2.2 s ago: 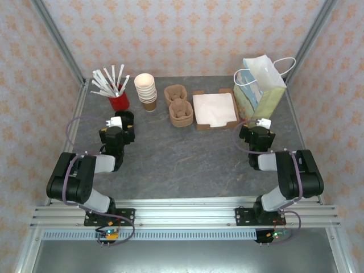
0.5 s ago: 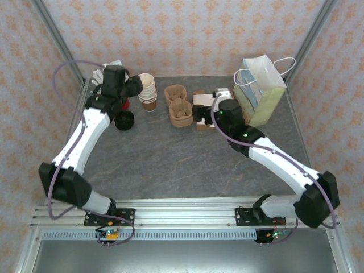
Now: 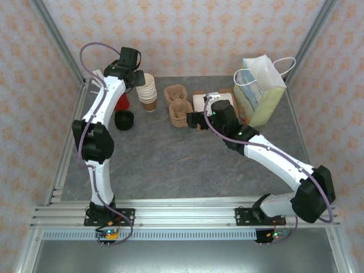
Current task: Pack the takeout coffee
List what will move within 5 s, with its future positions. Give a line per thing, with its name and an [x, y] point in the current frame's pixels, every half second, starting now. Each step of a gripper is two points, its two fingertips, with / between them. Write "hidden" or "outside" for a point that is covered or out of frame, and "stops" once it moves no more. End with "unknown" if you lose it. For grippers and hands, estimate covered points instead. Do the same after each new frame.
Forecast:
white paper cup: [146, 86] [146, 86] [145, 86] [145, 86] [145, 83] [145, 83] [160, 114] [177, 143] [184, 155] stops
robot's left gripper: [130, 81]/[139, 79] [132, 81]/[137, 81] [133, 82]/[136, 81] [133, 82]/[134, 82] [134, 79]/[134, 79] [128, 65]/[128, 65] [153, 122]/[153, 122] [175, 148]/[175, 148] [163, 138]/[174, 140] [112, 124]/[121, 120] [113, 120]/[121, 116]
robot's right gripper: [190, 114]/[210, 110] [192, 114]/[212, 111] [193, 114]/[212, 111] [193, 115]/[213, 112] [194, 115]/[213, 112] [198, 116]/[218, 114] [213, 112]/[236, 111] [216, 117]/[238, 116] [212, 119]/[234, 117] [192, 127]/[212, 122] [191, 127]/[211, 122]

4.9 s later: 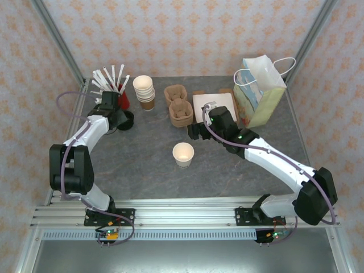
black cup lid: [124, 118] [124, 118] [124, 118] [126, 118] [129, 116] [133, 112] [142, 106] [162, 96] [166, 93] stops
robot's left gripper: [112, 121]/[120, 117] [115, 119]/[121, 115] [116, 120]/[122, 117] [117, 119]/[121, 117] [119, 118]/[120, 118] [121, 116]/[121, 116] [131, 112]/[132, 112] [157, 105]/[157, 105] [161, 102]/[161, 102] stops
robot's right gripper: [191, 126]/[211, 121] [191, 127]/[211, 122] [191, 127]/[211, 122] [191, 127]/[211, 122] [191, 127]/[211, 122] [191, 127]/[211, 122] [183, 114]/[200, 114] [179, 87]/[184, 102] [174, 86]/[174, 103] [172, 86]/[171, 102] [170, 86]/[168, 100]

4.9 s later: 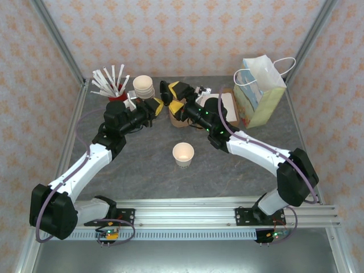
black cup lid: [166, 93] [165, 93] [173, 117] [182, 141] [185, 151] [185, 151] [185, 151] [187, 151] [187, 152] [185, 151] [184, 151]
robot's left gripper: [162, 102]/[162, 102] [162, 102]/[162, 102] [148, 114]/[155, 106] [135, 121]/[148, 116] [134, 123]/[148, 118] [134, 123]/[148, 119] [135, 124]/[148, 120] [135, 125]/[148, 120] [136, 126]/[149, 122] stops
robot's right gripper: [170, 86]/[169, 100] [170, 88]/[169, 99] [184, 114]/[193, 117] [180, 148]/[190, 140] [181, 151]/[191, 144] [182, 153]/[191, 146] [182, 154]/[193, 147] [183, 155]/[195, 147] [184, 155]/[195, 148] stops

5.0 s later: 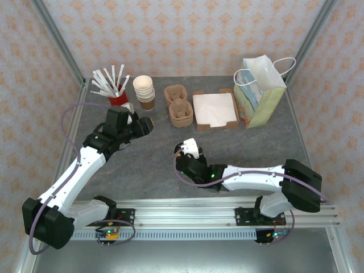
black cup lid: [184, 151] [184, 151] [186, 152] [188, 153] stops
robot's right gripper: [181, 155]/[193, 150] [180, 156]/[192, 151] [181, 155]/[194, 151] [182, 157]/[198, 151] [185, 155]/[204, 148] [194, 155]/[211, 144] [188, 158]/[202, 145] [188, 157]/[202, 144] [190, 162]/[202, 147] [191, 162]/[200, 149] [191, 161]/[200, 150]

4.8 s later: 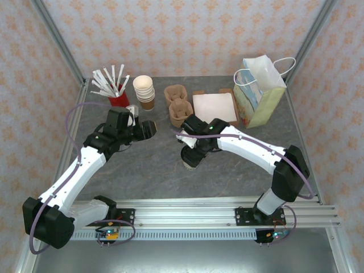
robot's left gripper: [141, 130]/[154, 127] [141, 130]/[154, 127] [141, 131]/[154, 127] [141, 131]/[154, 127] [141, 131]/[154, 128] [129, 123]/[144, 119] [129, 121]/[144, 118] [129, 121]/[144, 118] [129, 123]/[144, 120] stops
robot's right gripper: [191, 161]/[200, 150] [191, 161]/[200, 150] [189, 160]/[199, 148] [186, 154]/[199, 141] [192, 135]/[212, 128] [189, 129]/[209, 123] [193, 161]/[205, 148] [193, 159]/[197, 139] [192, 161]/[193, 142] [192, 161]/[192, 144] [192, 160]/[192, 146]

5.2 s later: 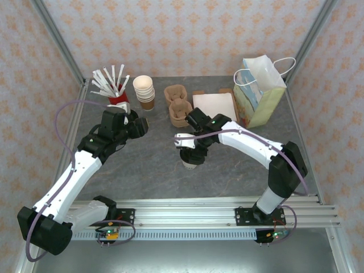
green and blue paper bag: [259, 92] [259, 92] [259, 92] [259, 92] [259, 92] [259, 92] [259, 92] [259, 92] [259, 93] [264, 97] [274, 104]
robot's left gripper: [129, 126]/[144, 123] [129, 126]/[144, 123] [129, 126]/[144, 123] [127, 125]/[141, 122] [121, 122]/[135, 116] [134, 122]/[148, 117] [145, 121]/[159, 117] [150, 119]/[164, 116] [150, 118]/[164, 116] [149, 118]/[163, 116] [147, 119]/[161, 118]
robot's right gripper: [192, 161]/[193, 146] [191, 160]/[192, 145] [190, 158]/[192, 142] [185, 144]/[197, 128] [185, 125]/[204, 121] [192, 127]/[213, 121] [213, 112]/[236, 106] [249, 79]/[268, 78] [250, 78]/[261, 79] [258, 80]/[258, 80] [263, 101]/[263, 101]

